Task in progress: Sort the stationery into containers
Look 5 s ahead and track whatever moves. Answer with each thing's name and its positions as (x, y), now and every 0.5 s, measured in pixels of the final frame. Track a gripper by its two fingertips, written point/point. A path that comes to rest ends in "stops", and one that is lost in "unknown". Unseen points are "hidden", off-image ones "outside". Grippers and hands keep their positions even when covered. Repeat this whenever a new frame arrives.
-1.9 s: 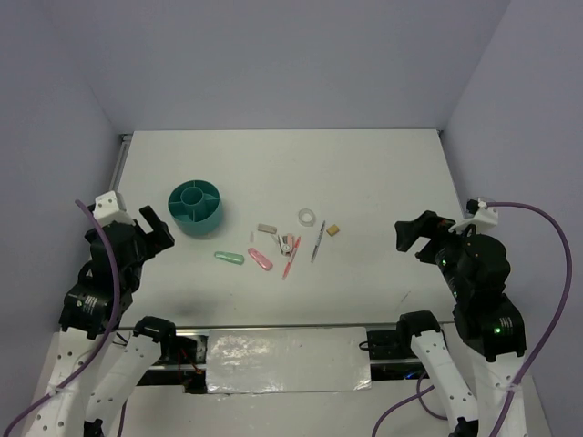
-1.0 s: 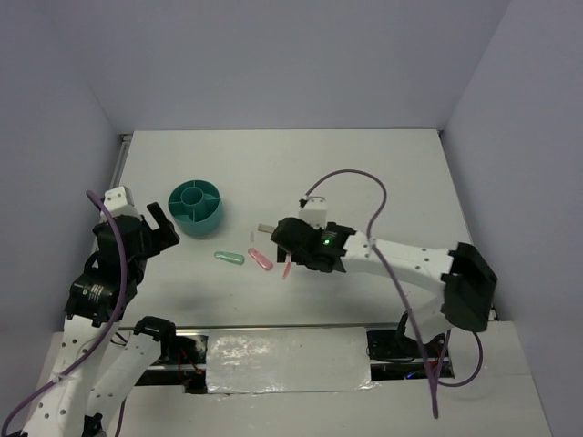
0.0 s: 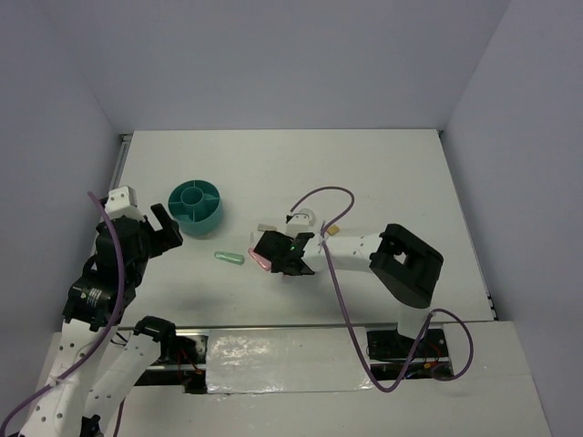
orange pen: (291, 258) (296, 257) (299, 256) (300, 256) (307, 238) (313, 243) (316, 249) (315, 249) (315, 249) (309, 253) (285, 262)
robot's left gripper: (142, 233)/(175, 222) (142, 233)/(176, 222) (143, 232)/(177, 222) (144, 232)/(178, 222) (182, 216)/(214, 211) (234, 239)/(260, 240) (238, 232)/(257, 232) (240, 232)/(255, 232) (244, 234)/(252, 234) (245, 229)/(247, 229) (239, 197)/(240, 197)
robot's right gripper: (283, 264)/(306, 265) (290, 259)/(304, 260) (294, 258)/(304, 258) (302, 256)/(302, 256) (309, 231)/(309, 231) (314, 244)/(314, 244) (317, 249)/(317, 249) (318, 249)/(318, 249) (316, 251)/(316, 251) (311, 255)/(311, 255) (280, 269)/(280, 269)

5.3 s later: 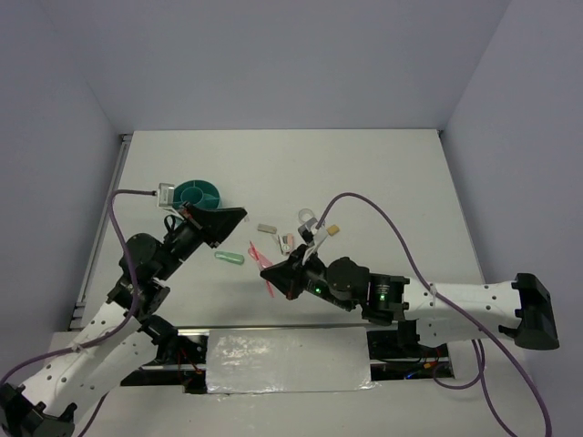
orange pen: (261, 269) (259, 262) (258, 258) (256, 257) (256, 256) (252, 251) (244, 240) (240, 233) stops
clear pinkish pen cap: (247, 218) (243, 220) (244, 223) (244, 224) (244, 225) (241, 222) (232, 210) (230, 203) stops
robot's left gripper: (243, 209)/(243, 209) (240, 211)/(240, 212) (240, 213)/(241, 213) (242, 217)/(243, 218) (242, 218)/(242, 218) (240, 217)/(241, 217) (234, 210)/(235, 211) (234, 211)/(237, 213) (240, 215)/(241, 216) (243, 219)/(243, 219) (241, 218)/(244, 221)
robot's right gripper: (262, 270)/(262, 270) (262, 264)/(262, 264) (259, 258)/(259, 258) (257, 258)/(257, 258) (257, 257)/(257, 257) (252, 248)/(252, 248) (245, 240)/(245, 240) (242, 232)/(242, 232) (241, 231)/(241, 231) (230, 236)/(242, 225) (232, 232)/(234, 230)

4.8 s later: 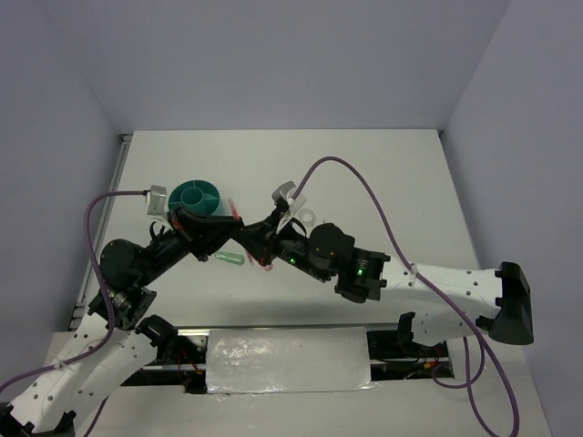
orange pen: (241, 232) (242, 233) (242, 235) (242, 232) (238, 223) (229, 216) (235, 226) (236, 226) (224, 211) (198, 188) (181, 174)
clear pinkish pen cap: (230, 203) (230, 203) hidden hidden hidden hidden (226, 199) (227, 200) (215, 188) (188, 170) (172, 159)
robot's left gripper: (243, 220)/(243, 220) (234, 208)/(243, 221) (232, 196)/(242, 205) (240, 203)/(240, 203) (232, 190)/(232, 191) (224, 186)/(224, 186) (235, 201)/(246, 209) (241, 214)/(242, 216) (223, 194)/(225, 194) (173, 172)/(176, 171) (174, 162)/(177, 161)
robot's right gripper: (233, 232)/(234, 230) (233, 232)/(235, 230) (233, 236)/(235, 234) (234, 238)/(237, 235) (228, 221)/(230, 218) (220, 218)/(222, 215) (227, 226)/(229, 223) (227, 231)/(229, 228) (263, 259)/(281, 232) (296, 264)/(313, 238) (287, 270)/(306, 245)

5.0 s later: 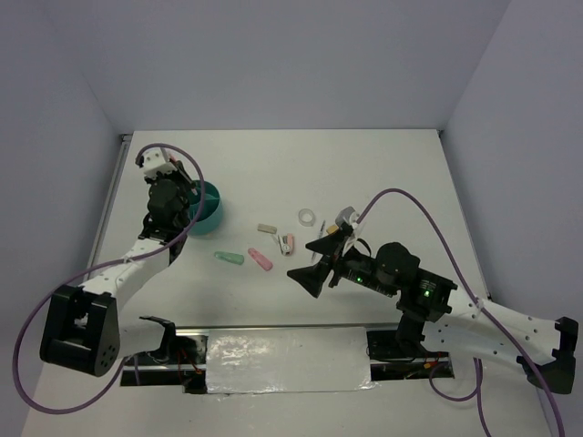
orange pen: (181, 174) (187, 185) (189, 190) stops
blue pen: (318, 241) (318, 241) (318, 241) (318, 241) (318, 241) (319, 239) (325, 218) (343, 217) (345, 225) (346, 230) (347, 231)
clear pinkish pen cap: (172, 159) (179, 170) hidden hidden (184, 177) stops
robot's left gripper: (174, 162)/(177, 161) (178, 179)/(188, 176) (166, 180)/(193, 167) (170, 209)/(197, 194) (158, 236)/(190, 228) (162, 243)/(194, 237) (204, 245)/(232, 237) (248, 238)/(272, 232) (256, 239)/(274, 233) (259, 238)/(275, 233) (260, 241)/(274, 236)
robot's right gripper: (287, 270)/(306, 245) (287, 271)/(305, 245) (289, 254)/(313, 237) (311, 231)/(339, 235) (308, 236)/(326, 239) (318, 241)/(320, 241) (319, 227)/(319, 227) (344, 218)/(344, 218) (348, 226)/(348, 226) (347, 229)/(347, 229) (349, 231)/(349, 231)

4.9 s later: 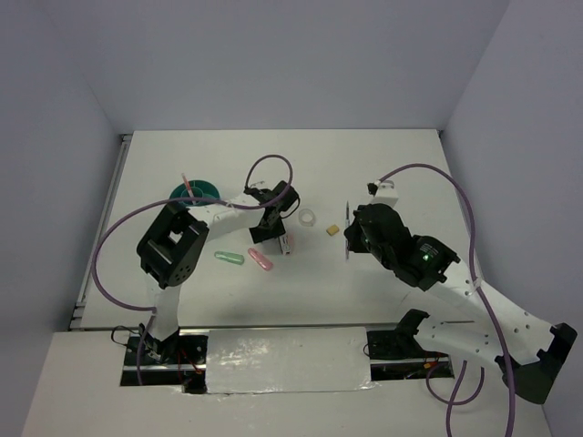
blue pen: (347, 231) (348, 232) (334, 239) (298, 260) (283, 264) (276, 261) (272, 258) (272, 253) (269, 244) (266, 237) (264, 236)
robot's left gripper: (260, 240)/(274, 235) (265, 242)/(275, 239) (265, 244)/(265, 244) (261, 211)/(261, 211) (257, 214)/(257, 214) (259, 216)/(259, 216) (262, 218)/(262, 218) (262, 219)/(262, 219) (262, 217)/(262, 217) (263, 220)/(267, 225) (266, 224)/(267, 226)
robot's right gripper: (348, 231)/(348, 231) (349, 232)/(349, 232) (336, 238)/(336, 238) (299, 260)/(299, 260) (267, 265)/(267, 265) (271, 260)/(271, 260) (273, 257)/(273, 257) (273, 253)/(273, 253) (269, 244)/(269, 244) (266, 239)/(266, 239) (254, 246)/(265, 233)

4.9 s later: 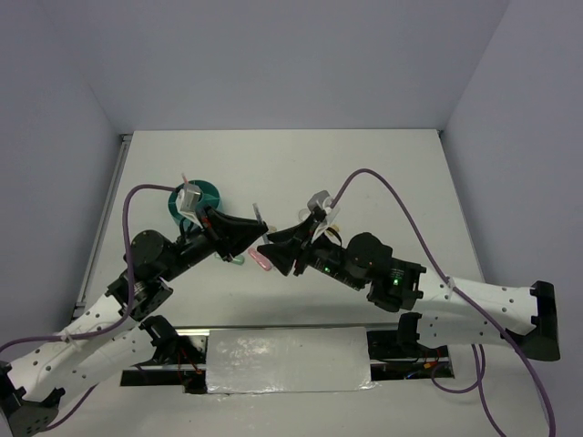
blue pen: (264, 236) (265, 237) (264, 240) (265, 240) (266, 241) (266, 240) (270, 234) (272, 229) (272, 226) (268, 228) hidden
robot's left gripper: (265, 223)/(266, 225) (266, 226)/(267, 228) (265, 228)/(266, 230) (260, 218)/(270, 234) (250, 193)/(259, 202) (263, 206)/(270, 213) (269, 210)/(271, 211) (269, 194)/(270, 196) (267, 206)/(276, 213) (269, 216)/(270, 218) (204, 179)/(207, 178)
robot's right gripper: (257, 246)/(267, 235) (251, 246)/(262, 233) (252, 243)/(255, 239) (253, 243)/(255, 240) (254, 246)/(256, 243) (255, 245)/(257, 242) (257, 241)/(259, 239) (257, 223)/(259, 220) (255, 226)/(257, 223) (253, 235)/(257, 229) (291, 249)/(311, 228)

